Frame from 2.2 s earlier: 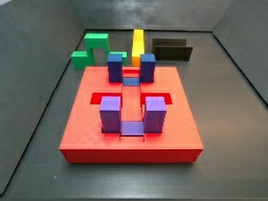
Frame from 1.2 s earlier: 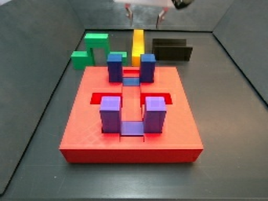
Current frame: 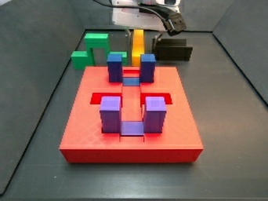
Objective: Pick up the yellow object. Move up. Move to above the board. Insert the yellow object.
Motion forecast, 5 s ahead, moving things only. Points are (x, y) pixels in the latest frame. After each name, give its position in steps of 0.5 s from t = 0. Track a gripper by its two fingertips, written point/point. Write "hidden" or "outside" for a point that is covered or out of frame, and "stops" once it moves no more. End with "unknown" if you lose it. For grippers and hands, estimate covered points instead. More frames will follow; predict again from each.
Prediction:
yellow bar: (138, 47) (138, 47) (137, 47) (137, 46) (137, 43) (137, 36) hidden hidden hidden hidden hidden
gripper: (153, 48)/(130, 45) (148, 49)/(125, 46) (143, 47)/(132, 45) (143, 46)/(133, 45) (144, 44)/(133, 43) (143, 42)/(133, 41) (145, 13)/(133, 12) outside outside outside outside

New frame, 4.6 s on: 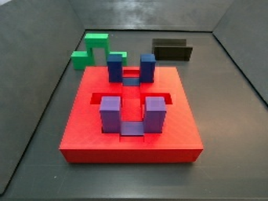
yellow bar: hidden hidden (130, 20) (135, 50) (135, 64) (135, 71) (136, 79) (135, 85) (132, 90) (131, 95) (131, 101)
gripper: outside outside (140, 6)/(113, 6) (142, 47)/(120, 47) (144, 60)/(123, 60) (141, 65)/(121, 65) (146, 74)/(126, 73) (144, 78)/(124, 77) (141, 82)/(121, 81) (139, 87)/(121, 86) (139, 92)/(121, 91)

